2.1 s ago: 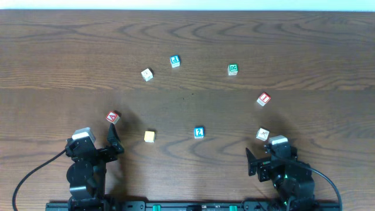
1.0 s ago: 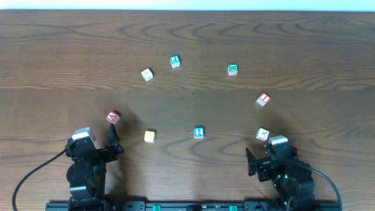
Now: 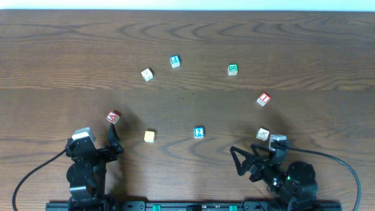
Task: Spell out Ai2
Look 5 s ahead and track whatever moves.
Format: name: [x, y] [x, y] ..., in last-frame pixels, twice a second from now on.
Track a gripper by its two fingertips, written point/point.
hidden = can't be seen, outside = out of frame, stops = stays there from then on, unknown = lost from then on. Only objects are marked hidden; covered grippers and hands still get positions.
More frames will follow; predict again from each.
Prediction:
red letter I block: [264, 99] [264, 99] [264, 99] [264, 99] [264, 99] [264, 100] [263, 91] [241, 81] [203, 83] [194, 92] [194, 96]
robot's right gripper: [233, 149]/[251, 146] [246, 126]/[262, 133] [257, 88]/[280, 100] [263, 94]/[278, 110] [259, 89]/[273, 105] [260, 97]/[267, 105] [261, 99]/[267, 104] [223, 58]/[230, 59] [191, 84]/[198, 83] [189, 92]/[196, 92] [190, 96]/[197, 96]

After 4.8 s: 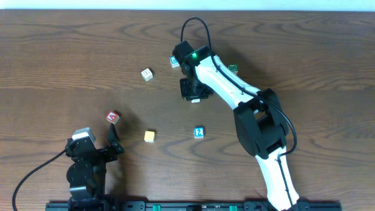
robot's right gripper: [192, 99]/[199, 98] [189, 96]/[197, 95] [185, 96]/[201, 96] [188, 85]/[214, 85] [192, 131]/[217, 127] [188, 137]/[208, 133] [193, 137]/[205, 135] [194, 136]/[204, 134] [200, 126]/[208, 125] [213, 78]/[221, 79] [203, 85]/[211, 85]

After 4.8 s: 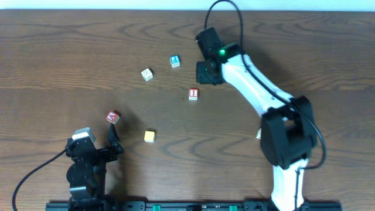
blue number 2 block: hidden [207, 87] [207, 89] [206, 93] [206, 97] [206, 96] stops
robot's right gripper: [204, 78]/[211, 78] [204, 88]/[212, 88] [203, 90]/[211, 90] [202, 95]/[210, 95] [201, 94]/[211, 95] [203, 95]/[211, 95] [200, 92]/[212, 92] [202, 82]/[214, 82] [211, 52]/[226, 53] [203, 105]/[222, 100] [213, 142]/[246, 132]

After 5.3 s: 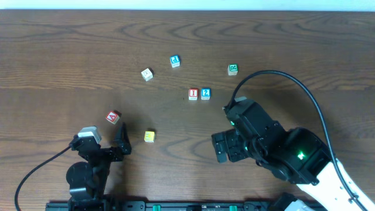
robot's left gripper: [96, 127]/[123, 124] [87, 122]/[116, 115] [116, 119]/[137, 106] [101, 126]/[120, 105] [107, 124]/[120, 108] [110, 122]/[119, 111] [112, 120]/[118, 113] [113, 116]/[118, 111] [149, 80]/[156, 79] [164, 81]/[171, 82] [175, 88]/[182, 89]
robot's right gripper: [214, 143]/[246, 133] [206, 131]/[238, 121] [206, 128]/[238, 119] [203, 126]/[235, 117] [205, 120]/[237, 113] [208, 118]/[240, 111] [208, 118]/[240, 111] [210, 115]/[242, 109] [245, 92]/[277, 94] [256, 88]/[287, 93] [254, 88]/[284, 93]

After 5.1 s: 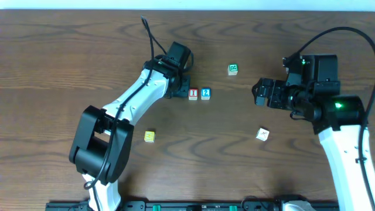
robot's left gripper: [176, 90]/[183, 91] [176, 96]/[183, 96] [177, 95]/[183, 96] [178, 94]/[184, 95] [177, 94]/[184, 94] [176, 94]/[186, 94] [175, 85]/[186, 85] [153, 63]/[154, 63] [164, 89]/[164, 89] [167, 95]/[167, 95] [173, 94]/[173, 94]
robot's right gripper: [254, 89]/[283, 93] [253, 89]/[283, 94] [253, 90]/[283, 95] [253, 90]/[283, 95] [253, 90]/[283, 95] [253, 90]/[282, 96] [253, 91]/[282, 96] [235, 85]/[235, 85] [224, 91]/[224, 91] [222, 93]/[222, 93] [214, 93]/[214, 93]

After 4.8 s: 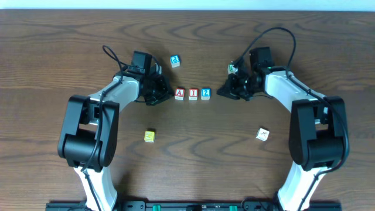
robot's left gripper: [173, 95]/[173, 94] [174, 93]/[175, 93] [176, 92]/[176, 92] [176, 91]/[177, 91] [177, 91]/[177, 91] [179, 91]/[179, 90] [178, 93]/[178, 93] [176, 96]/[176, 96] [175, 98]/[176, 98] [175, 98]/[176, 98] [160, 92]/[160, 92]
robot's right gripper: [218, 92]/[218, 92] [215, 93]/[215, 93] [210, 95]/[210, 95] [209, 94]/[209, 94] [208, 94]/[208, 94] [206, 95]/[206, 95] [208, 99]/[208, 99] [206, 108]/[206, 108] [199, 108]/[199, 108] [195, 106]/[195, 106] [193, 106]/[193, 106]

